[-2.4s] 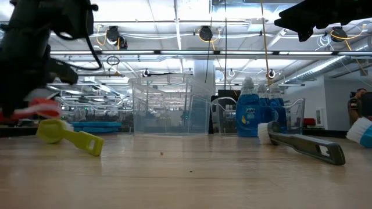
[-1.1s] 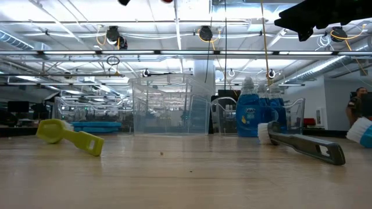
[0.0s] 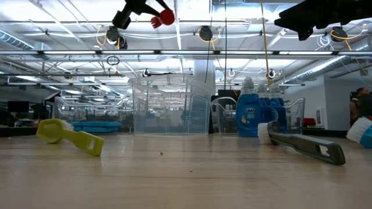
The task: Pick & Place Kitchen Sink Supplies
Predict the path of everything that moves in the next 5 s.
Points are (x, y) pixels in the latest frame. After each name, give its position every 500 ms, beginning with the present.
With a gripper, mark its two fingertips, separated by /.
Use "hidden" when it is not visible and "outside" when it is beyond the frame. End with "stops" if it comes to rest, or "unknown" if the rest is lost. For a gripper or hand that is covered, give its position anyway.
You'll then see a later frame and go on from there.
red dish brush: (163, 18) (164, 38) (166, 58) (168, 72) (172, 90) (176, 111) stops
robot's left gripper: (168, 18)/(171, 14) (166, 36)/(170, 33) (163, 55)/(167, 52) (167, 67)/(171, 65) (166, 74)/(175, 69) (164, 54)/(175, 46) (135, 10)/(146, 3) (104, 15)/(119, 13) (86, 31)/(113, 33) (59, 82)/(88, 82) (55, 131)/(96, 125)

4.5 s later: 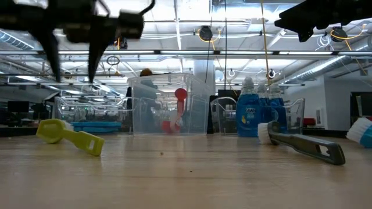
yellow-green dish brush: (69, 136) (69, 136) (67, 137) (77, 112) (109, 50) hidden (164, 0) (166, 26) (169, 65) (169, 90) (171, 103)
robot's left gripper: (59, 82)/(88, 82) (55, 131)/(96, 125) (66, 150)/(98, 143) (73, 149)/(76, 148) (126, 73)/(128, 71) outside outside (170, 24)/(171, 23) (173, 69)/(174, 68) (175, 92)/(176, 91) (175, 103)/(176, 102)

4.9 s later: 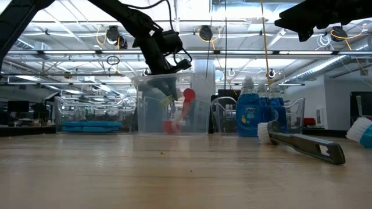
yellow-green dish brush: (171, 98) (172, 121) (162, 125) stops
robot's left gripper: (175, 101)/(176, 100) (172, 104)/(180, 100) (177, 64)/(187, 54) outside outside (153, 9)/outside (137, 21)/(142, 4) (115, 28)/(116, 10) (113, 29)/(113, 12) stops
robot's right gripper: (279, 18)/(276, 24) (279, 18)/(276, 24) (279, 16)/(275, 23) (279, 15)/(276, 23) (283, 9)/(278, 19) outside outside outside (343, 18)/(349, 31) (360, 36)/outside (357, 82)/outside

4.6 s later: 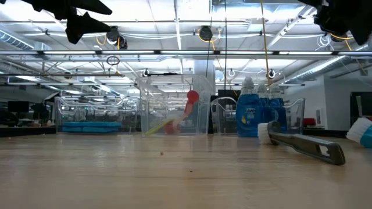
blue dish brush: (370, 135) (370, 135) (370, 135) (369, 135) (365, 121) (344, 70) (303, 21) (260, 5) (242, 0) (223, 0) (202, 20)
robot's right gripper: (364, 41)/outside (361, 92)/outside (369, 127)/outside outside outside (334, 78)/(335, 78) (279, 17)/(279, 19) outside outside outside (200, 10)/(200, 11)

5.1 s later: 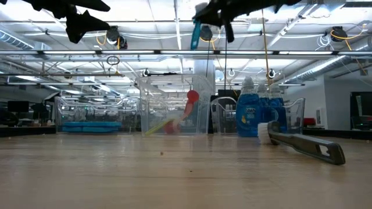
blue dish brush: (198, 26) (192, 50) (187, 74) (186, 79) (181, 80) (177, 104) (176, 119) stops
robot's right gripper: (195, 17)/(196, 18) (184, 57)/(185, 57) (181, 70)/(183, 71) (181, 69)/(183, 72) (179, 65)/(182, 72) (178, 63)/(182, 73) outside/(198, 4) outside/(249, 3) (278, 33)/(286, 51) (273, 92)/(286, 104) (270, 126)/(284, 134)

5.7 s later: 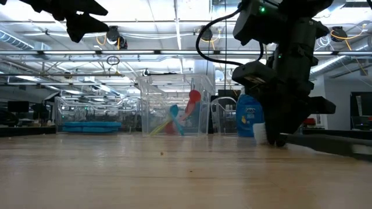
dark gray dish brush: (315, 143) (304, 91) (269, 54) (227, 20) (201, 7) (198, 25) (192, 50) (183, 79) (181, 87) (181, 87) (179, 103)
robot's right gripper: (272, 139)/(279, 141) (270, 114)/(270, 114) outside outside outside (205, 6)/(206, 7) (192, 41)/(193, 42) (183, 70)/(184, 70) (181, 77)/(182, 78) (180, 78)/(181, 79) (178, 77)/(180, 80)

